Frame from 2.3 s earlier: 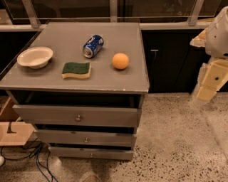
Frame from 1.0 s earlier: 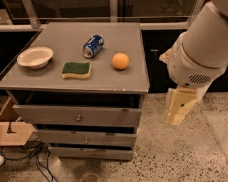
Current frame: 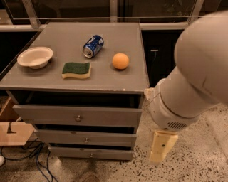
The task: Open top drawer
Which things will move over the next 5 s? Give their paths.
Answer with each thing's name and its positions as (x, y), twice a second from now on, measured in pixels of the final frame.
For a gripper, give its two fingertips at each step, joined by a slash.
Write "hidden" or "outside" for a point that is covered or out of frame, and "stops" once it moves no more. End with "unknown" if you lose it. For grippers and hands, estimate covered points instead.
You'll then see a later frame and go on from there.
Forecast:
robot gripper with yellow fingers: (154, 163)/(145, 92) (140, 166)/(130, 102) (130, 167)/(120, 108) (121, 164)/(114, 108) (118, 156)/(113, 106) (116, 149)/(112, 105) (114, 146)/(111, 105) (112, 143)/(110, 104) (111, 144)/(109, 106) (109, 144)/(108, 107) (112, 148)/(110, 109)

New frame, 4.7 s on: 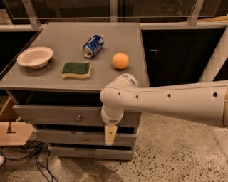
robot gripper with yellow fingers: (109, 145)/(108, 107) (113, 150)/(112, 110) (118, 154)/(116, 111) (116, 152)/(114, 110) (112, 147)/(110, 108) (109, 142)/(107, 105) (107, 140)/(106, 105) (108, 141)/(106, 107) (107, 134)/(107, 113) (108, 127)/(107, 119) (108, 125)/(107, 121)

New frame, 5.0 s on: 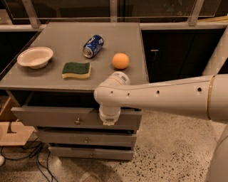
gray drawer with metal knob: (78, 111) (78, 111) (78, 112) (78, 113) (77, 114) (77, 114) (77, 115) (76, 116) (76, 117) stops
robot gripper with yellow fingers: (108, 125)/(107, 121) (108, 125)/(107, 121) (108, 125)/(107, 121) (108, 126)/(107, 122) (108, 129)/(107, 124) (108, 129)/(108, 124) (108, 131)/(108, 126) (108, 133)/(108, 128) (109, 135)/(108, 130) (109, 136)/(109, 131) (109, 138)/(109, 133)

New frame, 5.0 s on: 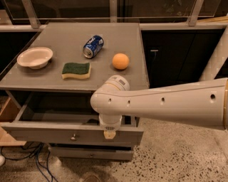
gray drawer with metal knob: (75, 118) (75, 119) (74, 120) (74, 121) (74, 122) (73, 123) (73, 123) (73, 124) stops
robot gripper with yellow fingers: (109, 138)/(109, 133) (110, 140)/(110, 135) (111, 141)/(110, 136) (111, 143)/(111, 138) (112, 145)/(111, 140) (112, 147)/(112, 142) (113, 148)/(112, 143) (113, 150)/(112, 145) (114, 152)/(113, 146) stops

